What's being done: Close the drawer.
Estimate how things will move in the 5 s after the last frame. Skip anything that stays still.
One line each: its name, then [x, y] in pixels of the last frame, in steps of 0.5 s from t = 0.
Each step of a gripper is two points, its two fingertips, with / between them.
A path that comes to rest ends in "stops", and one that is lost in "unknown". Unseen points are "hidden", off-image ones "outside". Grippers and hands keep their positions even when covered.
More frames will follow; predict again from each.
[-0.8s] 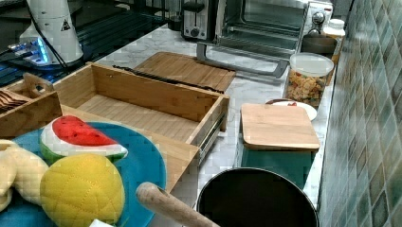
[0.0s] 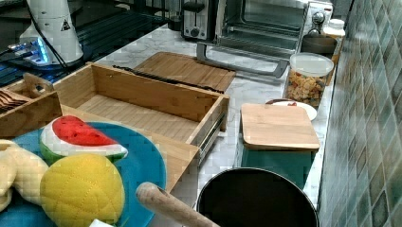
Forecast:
wooden drawer with black handle: [139, 115] [139, 115] [139, 115] [139, 115] [139, 115] [139, 116] [135, 120] [132, 125] [116, 145] [99, 166] [97, 169]
black robot gripper: outside outside [200, 28]/[203, 27] [192, 45]/[195, 44] [184, 62]/[188, 61] [177, 77]/[180, 75] [172, 83]/[175, 82] [167, 90]/[170, 88] [150, 108]/[154, 105] [135, 124]/[138, 122] [132, 126]/[136, 124]

